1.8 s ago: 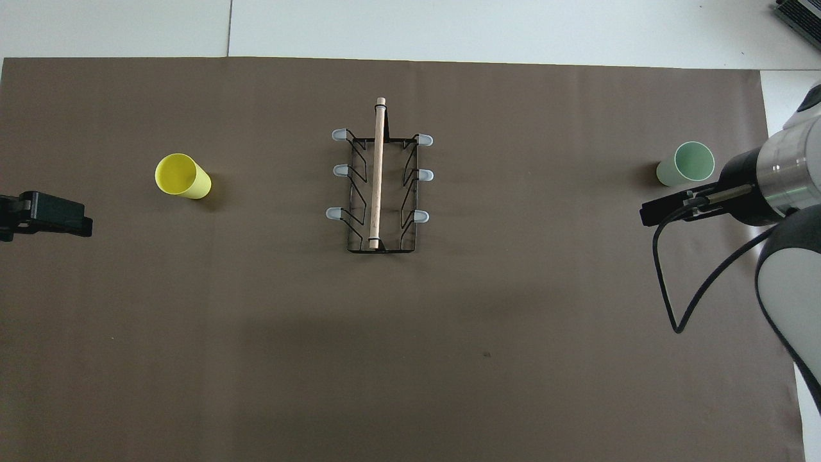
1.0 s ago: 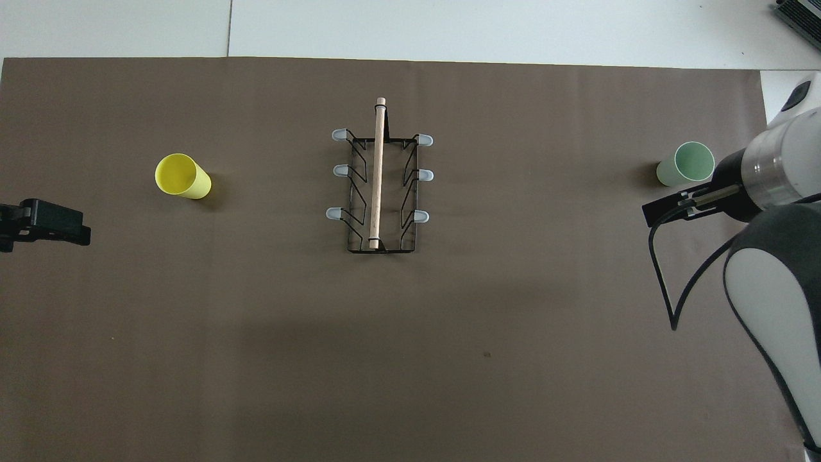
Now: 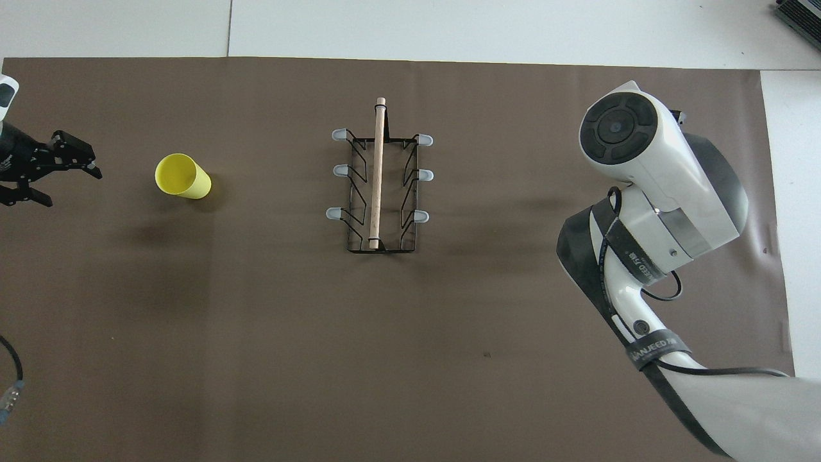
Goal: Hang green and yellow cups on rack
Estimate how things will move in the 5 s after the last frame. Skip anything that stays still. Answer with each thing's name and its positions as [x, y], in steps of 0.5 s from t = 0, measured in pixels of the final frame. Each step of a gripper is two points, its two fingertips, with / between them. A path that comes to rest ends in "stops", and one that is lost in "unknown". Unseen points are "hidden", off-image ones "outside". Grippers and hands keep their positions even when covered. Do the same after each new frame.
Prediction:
yellow cup: [182, 176] [182, 176] [182, 176] [182, 176] [182, 176] [182, 176] [182, 176] [182, 176] [182, 175] [184, 161] [178, 153]
robot's left gripper: [95, 175]/[48, 201] [110, 161]/[89, 202] [95, 149]/[103, 197] [107, 182]/[118, 227] [134, 175]/[148, 219] [153, 169]/[169, 211] [166, 173]/[185, 213] [176, 162]/[198, 201] [178, 157]/[201, 195] [190, 154]/[208, 181] [189, 132]/[200, 165]
robot's right gripper: [675, 140]/[656, 194] [671, 137]/[682, 189] [633, 155]/[647, 199] [626, 159]/[643, 200] [643, 156]/[662, 195] [655, 158]/[674, 196] [662, 156]/[684, 193] [670, 157]/[693, 192] [677, 155]/[702, 189] [679, 159]/[698, 182] [669, 155]/[683, 180]

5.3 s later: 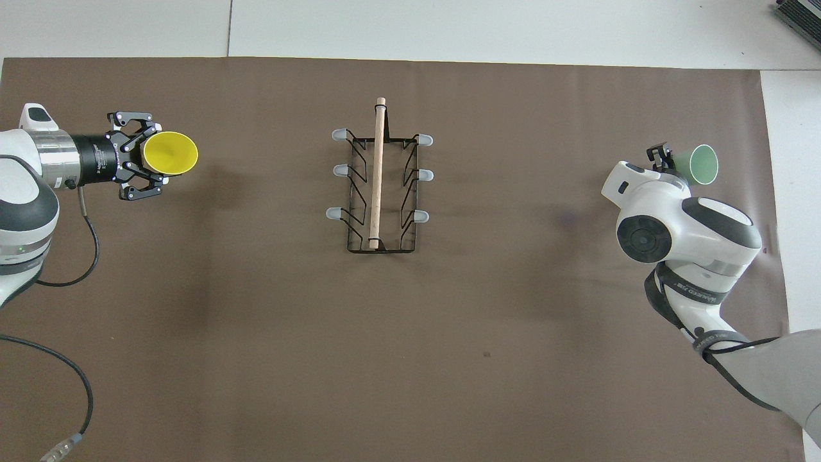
yellow cup: [168, 153] [148, 160] [146, 164] [156, 163] [174, 164] hidden [221, 167] [242, 170] [271, 178] [289, 189] [301, 198]
green cup: [695, 164] hidden hidden [527, 169] [494, 151] [491, 160] [464, 179] [434, 193] [419, 203] [418, 212] [418, 214]
robot's left gripper: [172, 135]/[176, 169] [151, 136]/[142, 171] [151, 140]/[130, 171] [153, 133]/[126, 162] [183, 141]/[153, 170] [217, 157]/[190, 189] [236, 153]/[209, 186] [256, 154]/[230, 187] [280, 162]/[255, 194] [302, 174]/[277, 204] [312, 182]/[287, 211]
robot's right gripper: [668, 153]/[677, 181] [630, 159]/[627, 191] [574, 165]/[559, 195] [515, 147]/[495, 174] [486, 120]/[469, 149] [485, 129]/[467, 160] [456, 159]/[436, 190] [424, 171]/[402, 199] [418, 177]/[397, 203] [415, 189]/[396, 215] [428, 190]/[400, 226]

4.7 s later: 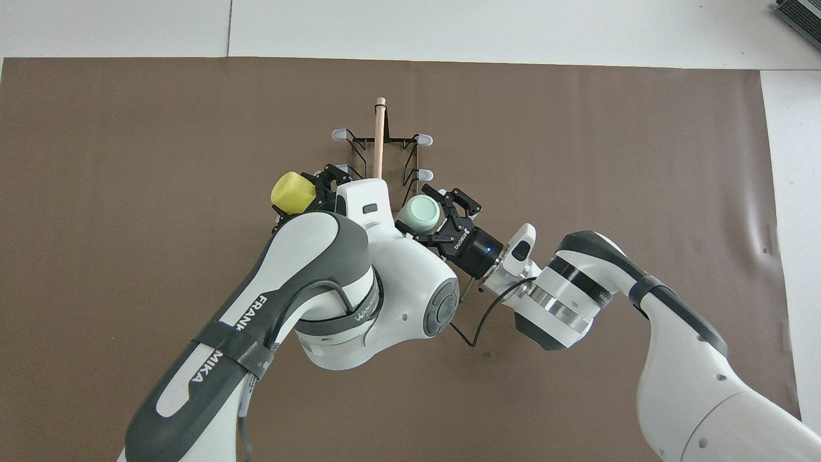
yellow cup: [295, 194] [306, 201] [313, 205] [314, 205] [335, 215] hidden hidden [337, 218] stops
robot's left gripper: [303, 176]/[278, 206] [316, 184]/[291, 214] [321, 187]/[295, 216] [321, 188]/[296, 217] [329, 182]/[294, 224] [317, 160]/[282, 206] [239, 114]/[204, 163] [180, 89]/[148, 138] [129, 85]/[97, 133] [85, 98]/[46, 142] [66, 175]/outside
robot's right gripper: [421, 188]/[397, 220] [430, 191]/[402, 227] [449, 191]/[421, 227] [493, 172]/[464, 213] [541, 152]/[517, 198] [583, 131]/[567, 180] [624, 110]/[615, 163] [654, 106]/[647, 163] [677, 138]/[656, 194] [680, 198]/[638, 239] [701, 247]/[643, 269]

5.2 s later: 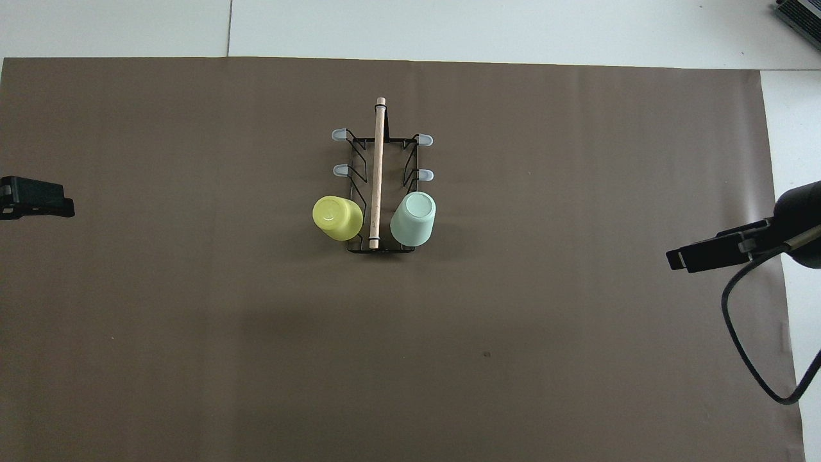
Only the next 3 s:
robot's left gripper: [65, 208]/outside [82, 247]/[4, 248] [79, 252]/[2, 252] [74, 247]/outside [75, 235]/outside [75, 226]/outside [75, 223]/outside
robot's right gripper: [731, 242]/[673, 260] [746, 197]/[686, 212] [738, 193]/[675, 204] [758, 193]/[695, 206] [783, 179]/[714, 191] [778, 178]/[708, 187] [778, 178]/[708, 187]

